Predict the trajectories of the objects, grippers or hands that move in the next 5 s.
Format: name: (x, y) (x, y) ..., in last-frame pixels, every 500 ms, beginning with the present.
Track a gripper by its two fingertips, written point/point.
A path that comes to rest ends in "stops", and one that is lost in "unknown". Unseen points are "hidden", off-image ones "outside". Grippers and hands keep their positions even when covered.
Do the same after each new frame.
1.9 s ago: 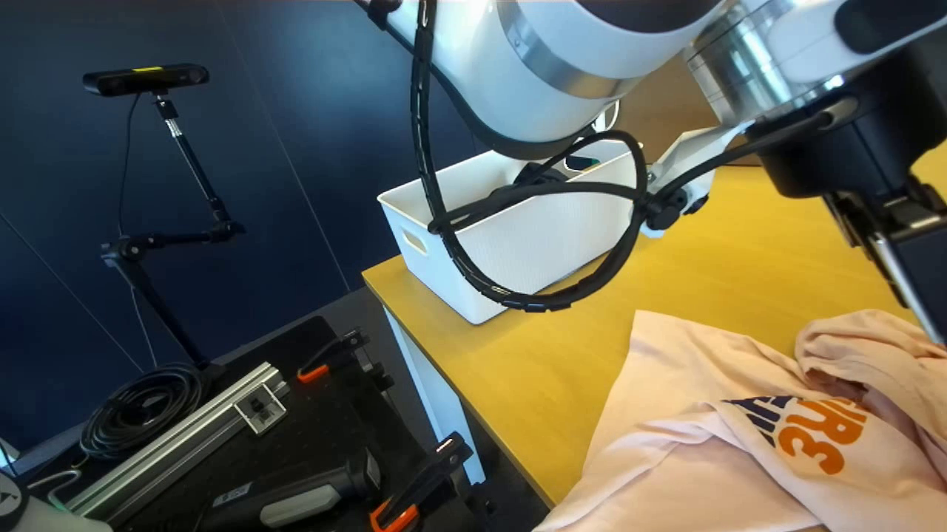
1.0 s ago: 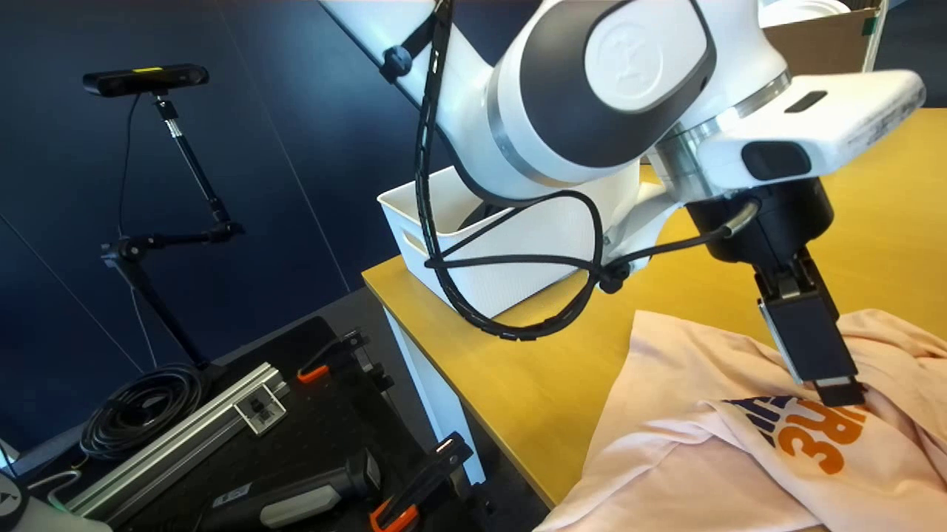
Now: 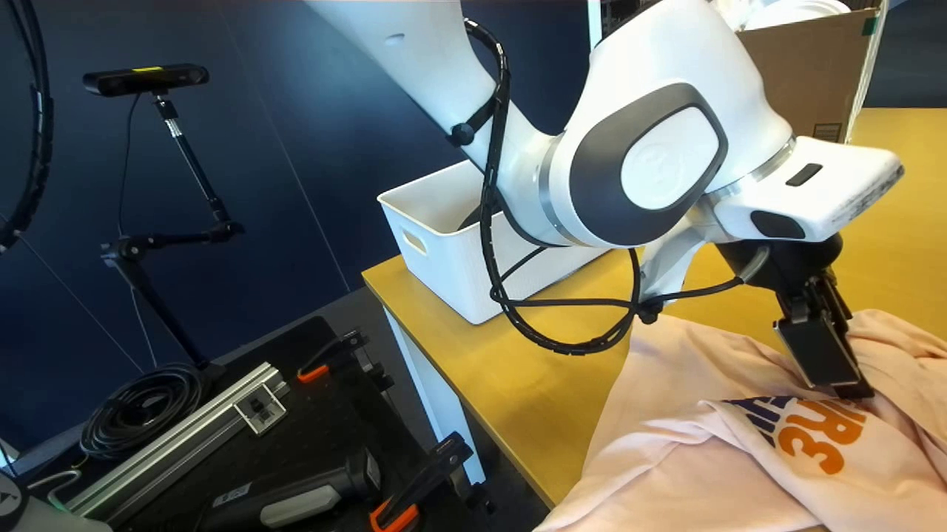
pink printed T-shirt: (784, 448) (784, 448) (787, 445) (791, 416) (769, 352) (721, 335) (695, 335) (688, 352) stops
gripper: (857, 393)/(838, 323) (855, 388)/(843, 344) (880, 354)/(878, 349) (923, 266)/(921, 263) (806, 180)/(805, 178) (698, 174)/(697, 173) (665, 171)/(664, 169) (693, 168)/(679, 150) (654, 185)/(628, 151) (597, 253)/(569, 215) (584, 306)/(543, 273)

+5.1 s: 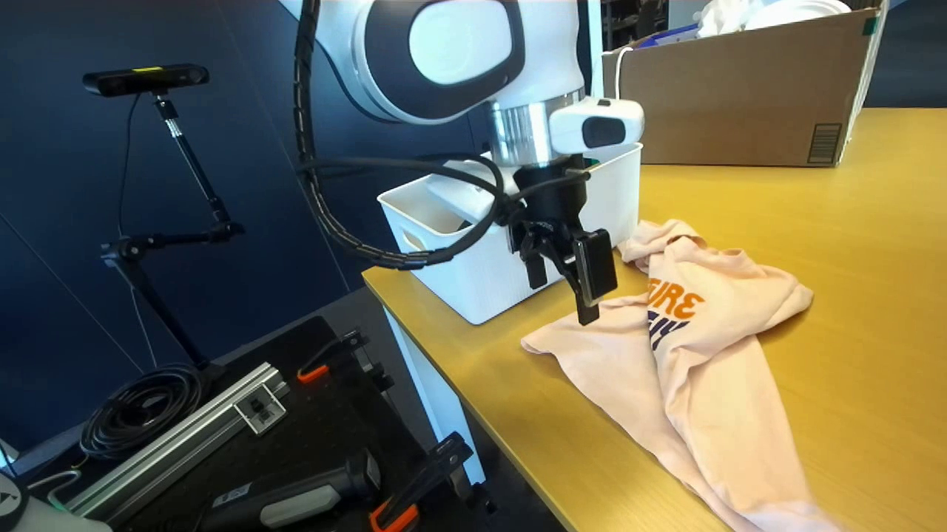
pink printed T-shirt: (688, 352) (688, 352) (688, 352) (688, 352) (688, 352) (686, 353) (691, 354) (661, 357) (618, 359) (578, 362) (577, 362)
gripper: (587, 318)/(541, 287) (593, 339)/(540, 308) (571, 321)/(515, 305) (563, 342)/(502, 329) (565, 342)/(513, 334) (548, 338)/(529, 336) (569, 360)/(566, 359) (580, 358)/(576, 357) (457, 323)/(455, 322) (484, 377)/(471, 370) (535, 379)/(490, 349)

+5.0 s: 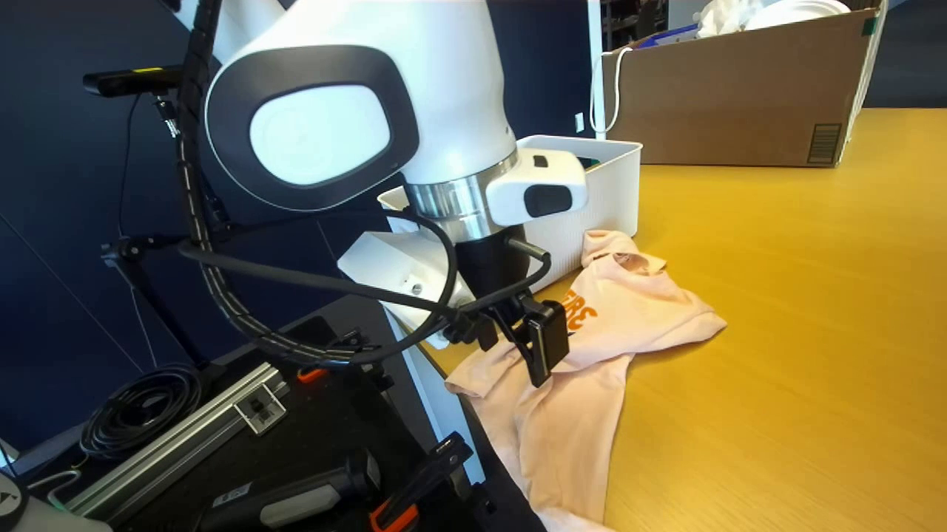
gripper: (535, 379)/(490, 349) (630, 354)/(568, 308) (711, 358)/(642, 307) (718, 335)/(654, 291) (695, 332)/(657, 304) (683, 320)/(677, 315) (704, 301)/(695, 296) (676, 319)/(635, 291) (652, 340)/(599, 298) (675, 359)/(617, 311) (690, 362)/(631, 311)

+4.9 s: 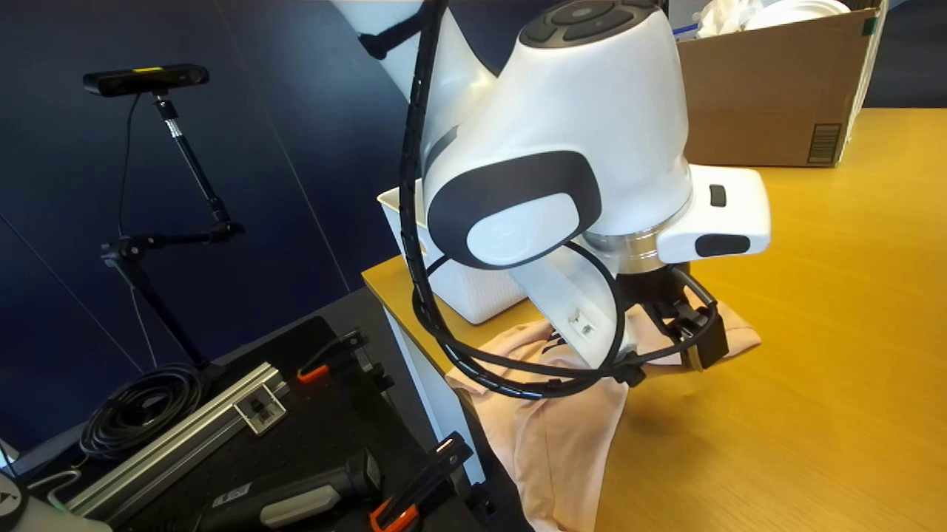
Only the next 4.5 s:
pink printed T-shirt: (586, 361) (586, 361) (586, 361) (586, 361) (607, 366) (665, 388) (710, 407) (727, 419) stops
gripper: (688, 360)/(629, 310) (693, 369)/(639, 320) (676, 360)/(654, 340) (666, 348)/(665, 347) (719, 329)/(717, 327) (843, 349)/(840, 348) outside outside outside (898, 310)/(783, 268)

